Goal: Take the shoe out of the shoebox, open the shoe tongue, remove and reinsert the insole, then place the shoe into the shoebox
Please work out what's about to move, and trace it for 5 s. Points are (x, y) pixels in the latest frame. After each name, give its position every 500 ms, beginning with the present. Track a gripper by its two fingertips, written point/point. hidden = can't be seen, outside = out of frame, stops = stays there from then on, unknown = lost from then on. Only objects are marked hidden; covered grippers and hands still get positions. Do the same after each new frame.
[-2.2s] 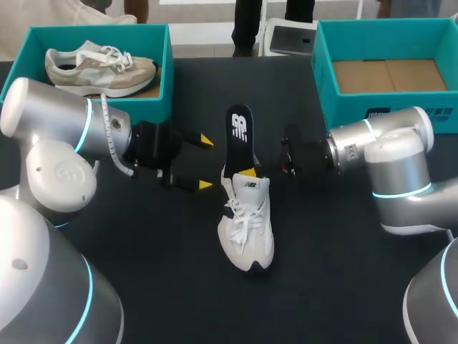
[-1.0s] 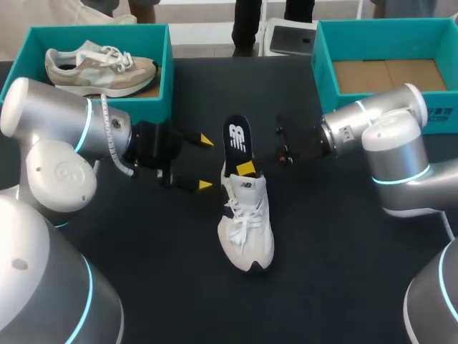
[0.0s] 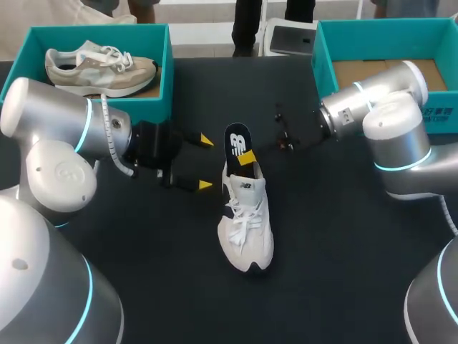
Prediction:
black insole with white logo: (242, 184) (241, 196) (243, 198) (243, 202) (244, 206) stops
robot's left gripper: (210, 152)/(210, 186) (210, 152)/(210, 186) (210, 152)/(210, 186) (210, 152)/(210, 186) (210, 152)/(210, 186) (210, 152)/(210, 186) (210, 152)/(210, 186) (208, 148)/(208, 183) (186, 134)/(180, 170) (175, 122)/(168, 156) (176, 122)/(169, 156)
robot's right gripper: (239, 165)/(239, 164) (237, 182)/(237, 182) (239, 171)/(239, 170) (240, 181)/(240, 181) (239, 178)/(240, 178) (235, 166)/(236, 164) (234, 134)/(235, 131) (257, 128)/(257, 127) (261, 136)/(261, 136) (264, 138)/(264, 138) (250, 144)/(250, 144)

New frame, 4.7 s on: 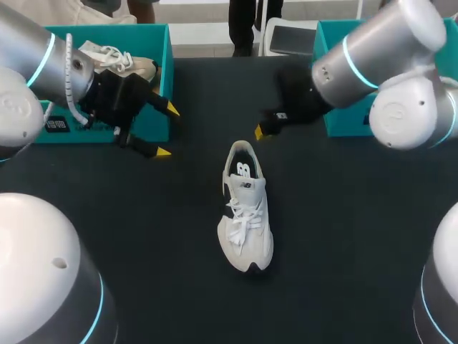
robot's right gripper: (257, 140)/(257, 140) (250, 153)/(250, 153) (247, 166)/(247, 166) (248, 170)/(248, 170) (253, 183)/(253, 183) (251, 191)/(251, 191) (254, 185)/(254, 185) (254, 183)/(254, 183) (253, 177)/(253, 177) (246, 171)/(246, 171) (246, 182)/(246, 182)

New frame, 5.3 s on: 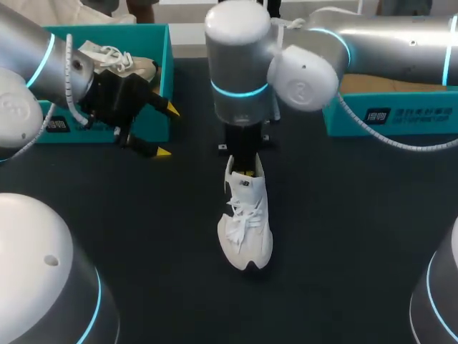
robot's right gripper: (245, 180)/(245, 180) (243, 180)/(243, 180) (239, 191)/(245, 191) (223, 185)/(257, 185) (227, 190)/(265, 189) (227, 183)/(267, 182) (228, 193)/(261, 194) (239, 196)/(253, 196) (242, 189)/(254, 189) (243, 180)/(255, 179) (245, 180)/(256, 179)

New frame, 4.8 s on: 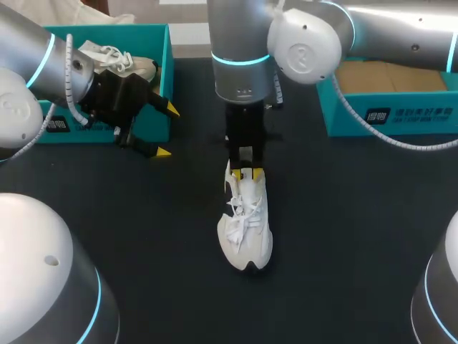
white sneaker: (245, 205) (245, 205) (245, 205) (245, 205) (245, 205) (245, 205) (245, 205) (245, 205) (245, 205) (257, 178) (270, 148)
robot's right gripper: (241, 182)/(252, 181) (242, 177)/(253, 176) (248, 177)/(261, 176) (239, 166)/(267, 151) (233, 167)/(260, 142) (242, 162)/(251, 131) (250, 169)/(247, 139) (247, 168)/(247, 143) (249, 163)/(249, 157) (244, 150)/(244, 145) (258, 95)/(257, 89)

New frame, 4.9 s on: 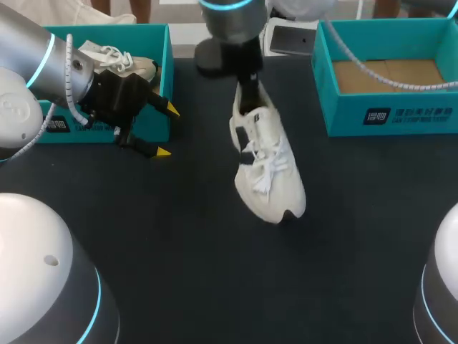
white sneaker: (266, 153) (283, 129) (320, 111) (368, 90) (410, 74) (433, 66) (457, 54) (455, 56) (453, 59) (447, 56) (429, 36)
robot's right gripper: (253, 105)/(253, 100) (265, 75)/(264, 69) (269, 70)/(268, 64) (337, 39)/(334, 34) (372, 28)/(369, 23) (393, 25)/(390, 20) (444, 23)/(441, 18) outside outside outside outside

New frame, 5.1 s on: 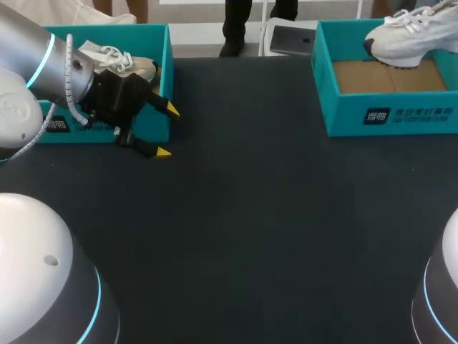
white sneaker: (426, 32) (424, 32) (418, 43) (412, 54) (408, 62) (404, 77) (401, 88) (399, 96) stops
robot's right gripper: outside outside outside outside outside outside (455, 93)/outside (453, 103)/outside (449, 102)/outside (442, 91)/outside (433, 67)/outside

